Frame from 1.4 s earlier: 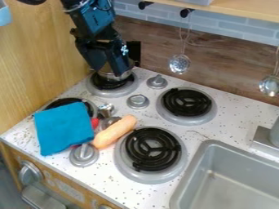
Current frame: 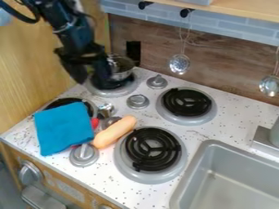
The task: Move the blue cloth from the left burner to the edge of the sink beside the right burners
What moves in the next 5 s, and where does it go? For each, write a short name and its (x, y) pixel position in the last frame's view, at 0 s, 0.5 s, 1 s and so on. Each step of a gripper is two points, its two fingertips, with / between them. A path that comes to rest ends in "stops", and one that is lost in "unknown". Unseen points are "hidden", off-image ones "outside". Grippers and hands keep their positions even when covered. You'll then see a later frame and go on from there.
blue cloth: (64, 127) (64, 127) (64, 127) (64, 127) (64, 127) (66, 122) (72, 107) (80, 99) (104, 127) (131, 137) (157, 148)
black robot gripper: (81, 84)/(103, 87) (57, 96)/(78, 101) (32, 109)/(53, 115) (35, 119)/(53, 126) (38, 130)/(53, 136) (47, 123)/(56, 127) (56, 107)/(60, 110) (60, 100)/(63, 102) (81, 125)/(85, 128) (110, 135)/(113, 138) (139, 145)/(142, 147)

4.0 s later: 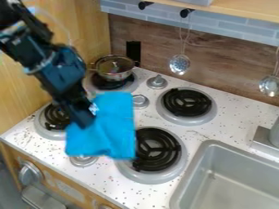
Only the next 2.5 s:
blue cloth: (104, 127) (131, 137) (157, 148) (182, 151) (197, 127) (190, 137)
black robot gripper: (81, 125)/(85, 128) (110, 135)/(113, 138) (139, 145)/(142, 147) (166, 147)/(169, 149) (183, 123)/(186, 125) (176, 137)/(179, 139)

